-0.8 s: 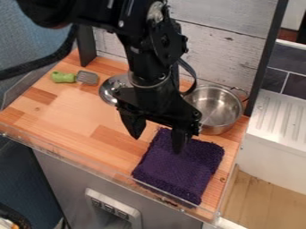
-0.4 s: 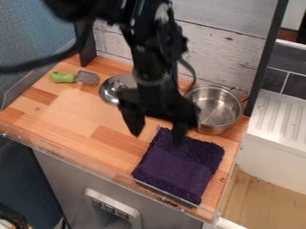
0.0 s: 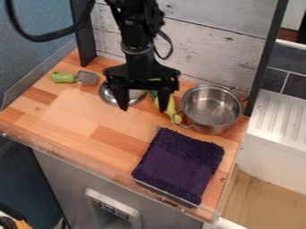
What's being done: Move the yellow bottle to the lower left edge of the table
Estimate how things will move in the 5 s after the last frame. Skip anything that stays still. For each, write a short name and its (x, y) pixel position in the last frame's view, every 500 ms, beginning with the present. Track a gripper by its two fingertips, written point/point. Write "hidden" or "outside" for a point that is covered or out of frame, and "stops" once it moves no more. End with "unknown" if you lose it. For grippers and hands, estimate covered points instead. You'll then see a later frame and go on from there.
yellow bottle with green label: (161, 99) (160, 99) (159, 99) (158, 99) (144, 99) (123, 78) (87, 59) (51, 68) (35, 89) (26, 101) (21, 107)
silver pot lid: (123, 90) (123, 90) (123, 90) (121, 90) (111, 89) (106, 88) stops
black robot gripper: (124, 110)/(162, 112) (132, 107)/(164, 106) (139, 103)/(167, 100) (146, 101)/(167, 97) (133, 102)/(153, 97) (111, 82)/(133, 76) (74, 65)/(97, 58) (38, 76)/(62, 67) (22, 97)/(45, 87) (13, 104)/(38, 93) (9, 102)/(37, 88)

